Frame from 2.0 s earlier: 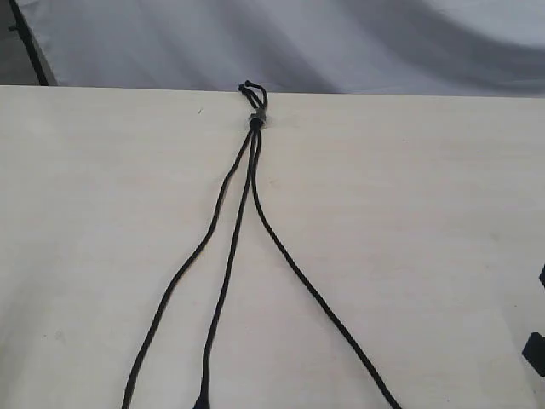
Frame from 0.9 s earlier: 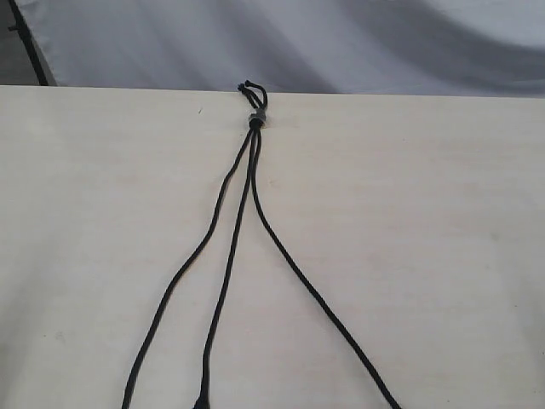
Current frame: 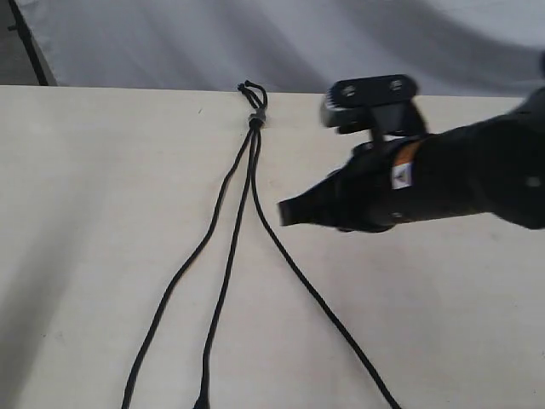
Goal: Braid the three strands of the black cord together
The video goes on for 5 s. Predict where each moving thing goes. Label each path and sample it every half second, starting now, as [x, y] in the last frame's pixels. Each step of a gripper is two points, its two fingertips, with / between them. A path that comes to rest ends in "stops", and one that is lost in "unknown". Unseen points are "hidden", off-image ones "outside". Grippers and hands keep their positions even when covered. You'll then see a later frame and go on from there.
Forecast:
black three-strand cord: [237, 256] [237, 256] [240, 256] [267, 246] [286, 243] [301, 240] [305, 242] [306, 242] [299, 241] [268, 232] [243, 215]
robot's left gripper: outside [51, 128]/[51, 128] [74, 135]/[74, 135] [74, 135]/[74, 135] [74, 135]/[74, 135] [58, 135]/[98, 135] [197, 163]/[249, 180] [292, 245]/[341, 270] [303, 260]/[339, 283] [285, 241]/[287, 242] [135, 173]/[137, 174]
robot's right gripper: [326, 206]/[329, 205] [216, 290]/[250, 272] [212, 305]/[231, 296] [341, 156]/[343, 155] [428, 220]/[430, 220] [419, 237]/[428, 236] [416, 177]/[456, 169] [458, 160]/[493, 158] [459, 154]/[494, 153] [458, 153]/[493, 152] [453, 150]/[487, 150]

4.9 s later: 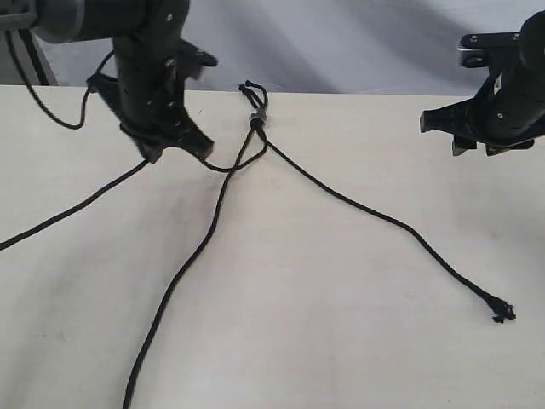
black three-strand cord: [244, 213] [240, 222] [240, 222] [240, 222] [255, 216] [275, 208] [288, 206] [275, 231] [218, 251] [247, 231] [276, 230]
robot's left gripper: [156, 161]/[157, 162] [125, 218]/[126, 219] [110, 182]/[141, 196] [17, 82]/[61, 89] [19, 77]/[63, 83] [19, 76]/[63, 82] [21, 76]/[65, 81] stops
robot's right gripper: [454, 151]/[488, 151] [448, 148]/[482, 149] [316, 175]/[347, 168] [152, 292]/[186, 272] [143, 320]/[175, 302] [222, 285]/[224, 284] [390, 166]/[392, 166] [398, 259]/[400, 259] [254, 317]/[256, 315] [389, 160]/[391, 159] [435, 233]/[437, 232]

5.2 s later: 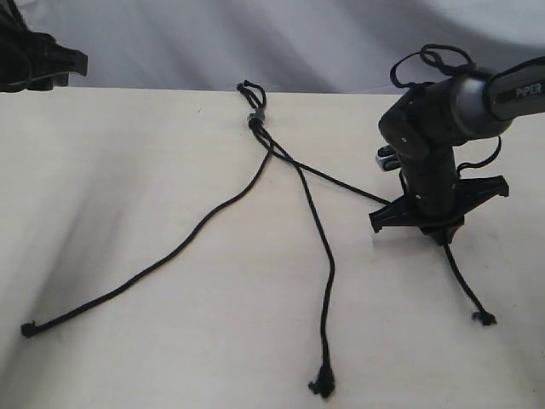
black three-strand cord: [288, 234] [308, 239] [317, 242] [317, 242] [317, 242] [313, 242] [290, 239] [243, 235] [215, 251] [223, 256] [246, 252]
robot's left gripper: [23, 74]/[67, 78] [46, 78]/[89, 83] [67, 81]/[109, 86] [283, 207]/[317, 231] [374, 253]/[411, 273] [357, 271]/[387, 290] [329, 273]/[330, 275] [129, 195]/[131, 197] [126, 233]/[128, 234] [183, 291]/[185, 292] [194, 260]/[196, 261]
robot's right gripper: [440, 242]/[442, 241] [451, 243]/[453, 243] [426, 245]/[484, 218] [470, 129]/[539, 139] [473, 137]/[538, 151] [473, 136]/[537, 150] [473, 136]/[537, 150] [409, 133]/[470, 137] [373, 135]/[432, 132] stops

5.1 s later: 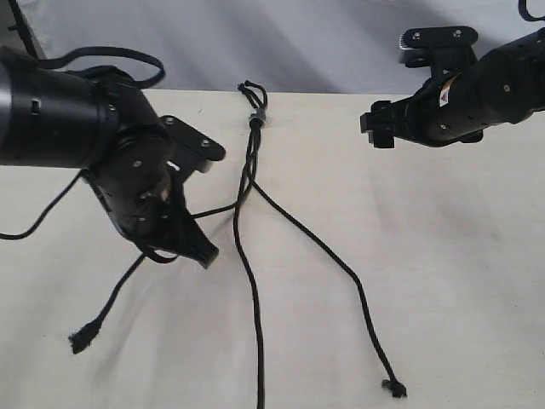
black three-strand cord: [250, 251] [237, 253] [234, 254] [234, 254] [246, 247] [263, 241] [269, 247] [254, 255] [239, 253] [227, 252] [229, 255]
robot's left gripper: [163, 247]/[165, 249] [128, 255]/[137, 260] [36, 162]/[90, 172] [42, 155]/[95, 163] [44, 153]/[97, 161] [45, 152]/[97, 160] [46, 151]/[99, 159] [46, 151]/[99, 159] [46, 151]/[99, 159] [46, 151]/[99, 159] [133, 171]/[180, 189]
robot's right gripper: [373, 137]/[433, 134] [373, 137]/[433, 133] [236, 248]/[294, 218] [187, 342]/[241, 297] [225, 312]/[227, 310] [330, 192]/[332, 191] [354, 232]/[356, 231] [244, 326]/[245, 324] [276, 257]/[277, 256] [305, 239]/[310, 237] [313, 215]/[347, 194]

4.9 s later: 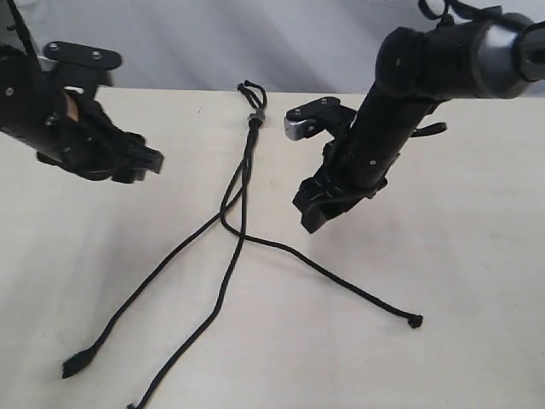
black three-strand cord: [229, 255] [229, 255] [224, 250] [217, 247] [220, 254] [234, 258] [225, 259] [225, 260] [225, 260] [226, 260] [230, 258]
robot's left gripper: [97, 165]/[146, 177] [217, 269]/[254, 306] [229, 295]/[231, 297] [160, 227]/[160, 228] [199, 287]/[200, 288] [188, 258]/[189, 259] [171, 249]/[177, 254] [122, 168]/[162, 191] [80, 114]/[81, 115] stops
robot's right gripper: [303, 231]/[337, 211] [365, 172]/[404, 161] [356, 169]/[393, 161] [356, 169]/[393, 161] [354, 168]/[392, 161] [354, 168]/[391, 161] [353, 168]/[391, 161] [307, 161]/[340, 158] [180, 297]/[224, 258] [164, 374]/[209, 325] [235, 357]/[237, 354]

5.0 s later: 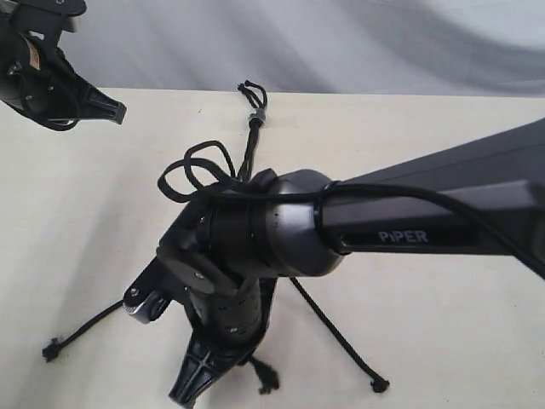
black three-strand cord: [230, 258] [239, 246] [237, 250] [230, 248] [246, 252] [247, 251] [246, 256] [245, 256] [235, 254] [217, 245] [216, 242]
robot's left gripper: [83, 115]/[84, 116] [83, 115]/[84, 115] [84, 113]/[85, 114] [85, 113]/[86, 114] [86, 113]/[87, 114] [119, 138]/[120, 139] [258, 261]/[273, 273] [285, 311]/[318, 334] [276, 332]/[280, 335] [200, 272]/[201, 274] [187, 265]/[187, 267]
robot's right gripper: [235, 357]/[237, 354] [315, 244]/[316, 242] [276, 331]/[277, 329] [322, 241]/[323, 239] [343, 267]/[348, 263] [310, 202]/[350, 166] [416, 101]/[474, 86] [416, 93]/[474, 80] stops

